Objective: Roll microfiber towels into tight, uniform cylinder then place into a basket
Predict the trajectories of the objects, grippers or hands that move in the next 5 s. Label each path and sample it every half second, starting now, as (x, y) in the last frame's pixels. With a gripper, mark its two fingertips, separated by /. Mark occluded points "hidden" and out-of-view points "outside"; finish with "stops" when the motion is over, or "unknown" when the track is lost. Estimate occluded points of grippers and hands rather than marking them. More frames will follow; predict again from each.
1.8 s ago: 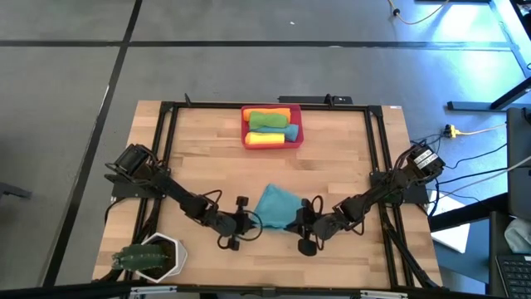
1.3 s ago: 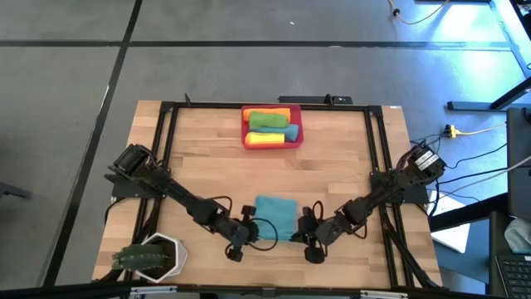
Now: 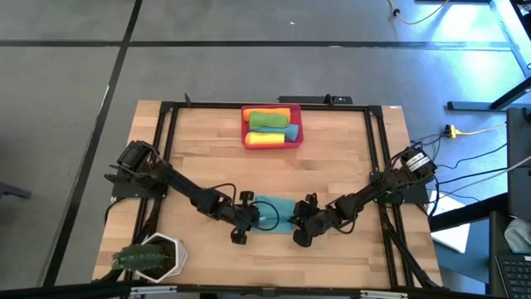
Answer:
teal microfiber towel: (274, 215) (274, 215) (275, 215) (276, 214) (278, 215) (279, 219) (279, 222) (279, 225) (278, 226) (277, 224) (277, 216)
robot's left gripper: (259, 219)/(258, 224) (262, 213)/(260, 225) (266, 227)/(264, 238) (268, 222)/(266, 229) (266, 226)/(266, 226) (270, 232)/(270, 232) (271, 236)/(271, 236) (271, 240)/(271, 240) (269, 240)/(269, 240) (262, 231)/(262, 233) (262, 222)/(262, 225)
robot's right gripper: (290, 222)/(290, 222) (292, 222)/(292, 222) (292, 222)/(292, 222) (291, 223)/(291, 221) (291, 228)/(293, 218) (286, 245)/(285, 233) (287, 240)/(286, 227) (287, 240)/(287, 231) (288, 242)/(288, 241) (285, 235)/(285, 234) (292, 227)/(292, 226)

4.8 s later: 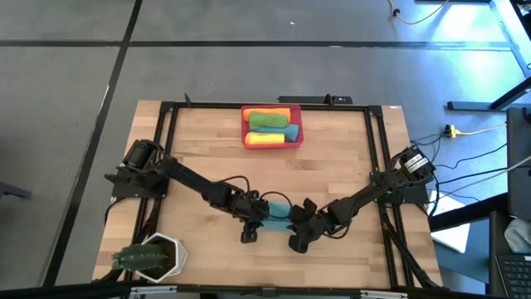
robot's left gripper: (262, 223)/(262, 226) (269, 224)/(269, 228) (273, 226)/(270, 235) (273, 216)/(270, 226) (272, 218)/(271, 220) (270, 228)/(270, 228) (271, 230)/(271, 230) (270, 234)/(270, 234) (270, 235)/(269, 235) (267, 231)/(267, 232) (261, 230)/(261, 230)
robot's right gripper: (289, 229)/(289, 228) (293, 225)/(294, 224) (293, 224)/(293, 224) (292, 224)/(293, 223) (290, 220)/(292, 214) (290, 227)/(292, 215) (289, 242)/(288, 231) (288, 236)/(288, 225) (291, 235)/(291, 230) (292, 232)/(292, 230) (286, 238)/(287, 236)

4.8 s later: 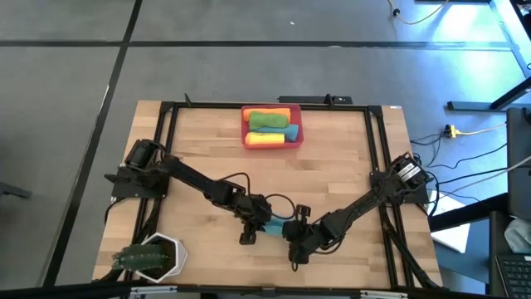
teal microfiber towel: (276, 227) (273, 225) (272, 223) (272, 222) (273, 222) (273, 223) (273, 222) (272, 221) (270, 218) (268, 214) (267, 212)
robot's left gripper: (263, 230)/(263, 231) (259, 227)/(259, 227) (263, 218)/(262, 222) (270, 216)/(266, 227) (271, 219)/(268, 228) (270, 218)/(267, 228) (269, 219)/(267, 228) (269, 219)/(267, 228) (269, 217)/(267, 226) (268, 207)/(267, 221) (267, 211)/(265, 223)
robot's right gripper: (289, 235)/(289, 234) (286, 237)/(286, 236) (287, 234)/(287, 232) (287, 233)/(288, 231) (287, 232)/(287, 231) (283, 238)/(285, 228) (282, 228)/(284, 216) (274, 234)/(274, 233) (275, 217)/(275, 217) stops

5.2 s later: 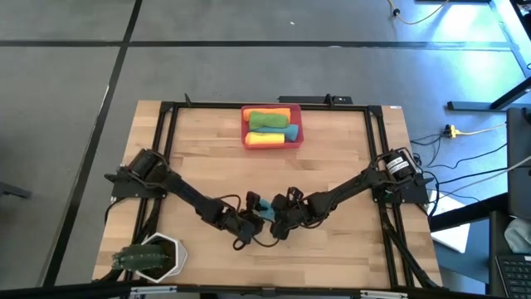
teal microfiber towel: (267, 211) (268, 211) (270, 210) (271, 210) (272, 160) (270, 148) (268, 140) (266, 133) stops
robot's left gripper: (267, 209)/(264, 221) (267, 207)/(265, 215) (266, 210)/(266, 211) (265, 210)/(265, 210) (265, 162)/(265, 162) (261, 121)/(261, 121) (261, 131)/(261, 131) (261, 132)/(262, 138) (256, 129)/(258, 137) (245, 136)/(245, 144) (218, 151)/(218, 157)
robot's right gripper: (278, 214)/(278, 214) (278, 214)/(278, 214) (276, 214)/(276, 214) (283, 206)/(284, 206) (292, 198)/(292, 198) (292, 194)/(292, 194) (291, 194)/(291, 194) (291, 195)/(291, 195) (290, 196)/(291, 195) (281, 192)/(281, 190) (285, 191)/(285, 190)

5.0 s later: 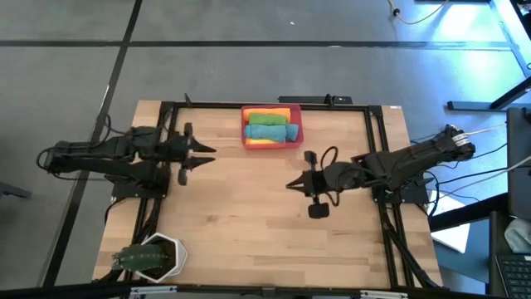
robot's left gripper: (216, 151)/(216, 158) (181, 147)/(180, 154) (194, 153)/(193, 160) (208, 165)/(207, 170) (210, 167)/(209, 173) (210, 171)/(209, 177) stops
robot's right gripper: (286, 189)/(286, 188) (309, 161)/(309, 160) (318, 157)/(318, 156) (326, 160)/(326, 160) (324, 164)/(324, 164) (324, 167)/(324, 166) (324, 160)/(324, 158) stops

